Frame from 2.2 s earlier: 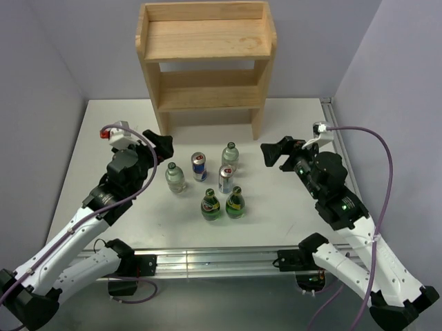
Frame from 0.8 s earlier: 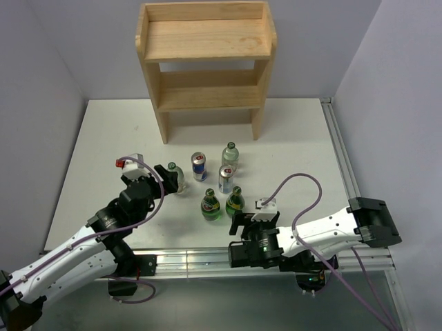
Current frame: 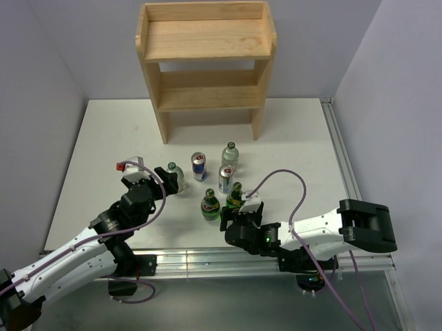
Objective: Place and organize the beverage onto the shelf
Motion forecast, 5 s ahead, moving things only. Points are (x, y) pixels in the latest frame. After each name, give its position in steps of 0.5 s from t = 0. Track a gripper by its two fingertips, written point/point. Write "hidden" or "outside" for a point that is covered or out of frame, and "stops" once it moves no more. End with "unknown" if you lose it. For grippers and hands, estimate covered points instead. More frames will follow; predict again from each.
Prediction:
green glass bottle with yellow label: (235, 199) (234, 197) (233, 195) (234, 194) (233, 192) (235, 185) (236, 146) (251, 83) (269, 32) (257, 21) (256, 20)
robot's right gripper: (222, 213)/(244, 209) (222, 204)/(244, 203) (223, 197)/(245, 197) (225, 193)/(243, 194) (229, 195)/(248, 196) (222, 189)/(243, 193) (222, 156)/(248, 159) (227, 123)/(252, 114) (259, 40)/(288, 43) (237, 40)/(260, 43) (239, 27)/(263, 31)

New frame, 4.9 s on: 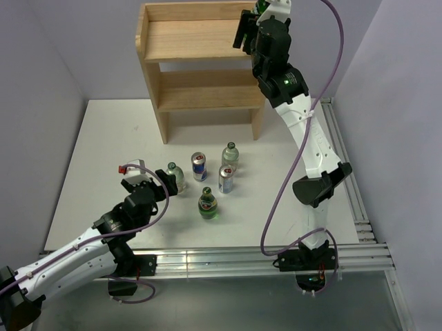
green glass bottle with yellow label: (258, 19) (249, 22) (251, 22) (250, 25) stops
robot's right gripper: (241, 27)/(265, 31) (235, 32)/(258, 35) (236, 28)/(263, 32) (235, 31)/(262, 36) (238, 33)/(269, 38) (225, 156)/(251, 152) (215, 218)/(237, 208) (202, 216)/(222, 207) (194, 211)/(214, 203) (188, 207)/(208, 199) (190, 203)/(207, 197)

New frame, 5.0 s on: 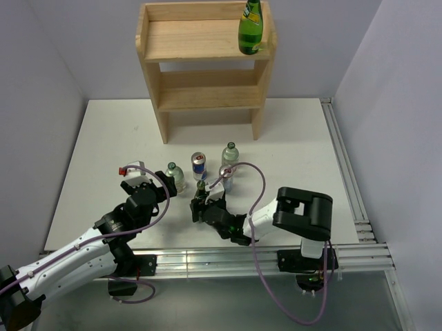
green Perrier bottle with round logo: (202, 198) (198, 152) (193, 60) (201, 42) (217, 29) (222, 25) stops
robot's right gripper: (191, 204)/(208, 197) (181, 155)/(205, 149) (179, 69)/(206, 66) (195, 50)/(220, 47) (203, 36)/(228, 35) (211, 30)/(235, 30) (209, 28)/(233, 29) (209, 27)/(232, 29) (207, 24)/(235, 26) (206, 21)/(233, 24) (203, 24)/(229, 25)

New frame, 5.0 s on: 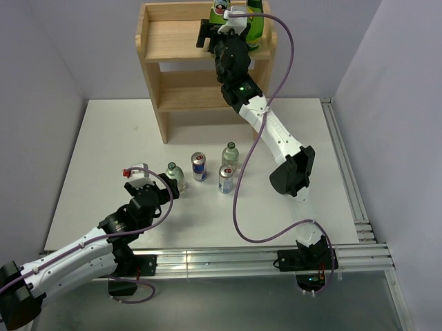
silver and light blue can: (226, 179) (226, 179) (226, 179) (226, 179) (226, 179) (226, 179) (226, 179) (226, 179) (229, 177) (231, 174) (236, 128)
robot's right gripper: (203, 24)/(229, 25) (203, 25)/(229, 27) (207, 32)/(234, 34) (213, 84)/(241, 84) (231, 165)/(254, 166) (224, 190)/(246, 190) (213, 187)/(234, 187) (214, 179)/(235, 179) (219, 175)/(232, 176) (218, 179)/(232, 180) (225, 119)/(241, 121)

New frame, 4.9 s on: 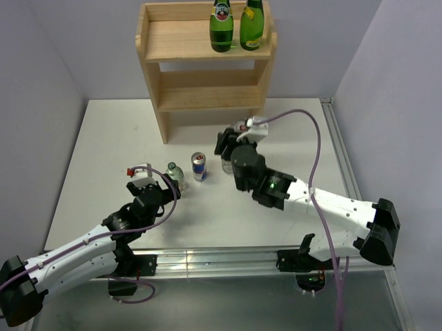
silver and light blue can: (235, 137) (238, 92) (245, 81) (247, 73) (248, 82) (247, 85) stops
robot's right gripper: (220, 133)/(236, 135) (228, 93)/(244, 95) (236, 82)/(251, 85) (238, 77)/(253, 80) (240, 85)/(254, 88) (240, 89)/(254, 92) (235, 88)/(256, 92) (234, 100)/(256, 104) (218, 128)/(242, 130) (194, 185)/(215, 181) (188, 175)/(208, 173)

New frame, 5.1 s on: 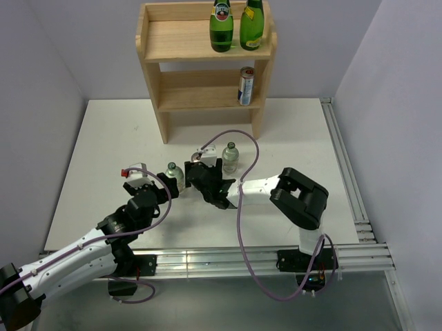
dark blue Red Bull can: (199, 167) (199, 167) (204, 163) (205, 118) (224, 85) (223, 85) (224, 85) (226, 84) (229, 84) stops
robot's right gripper: (189, 173)/(209, 171) (191, 169)/(209, 168) (198, 167)/(212, 166) (195, 111)/(211, 111) (217, 89)/(233, 91) (220, 89)/(235, 90) (217, 89)/(240, 92) (217, 88)/(240, 91) (217, 88)/(240, 91) (212, 107)/(237, 110) (221, 156)/(245, 159)

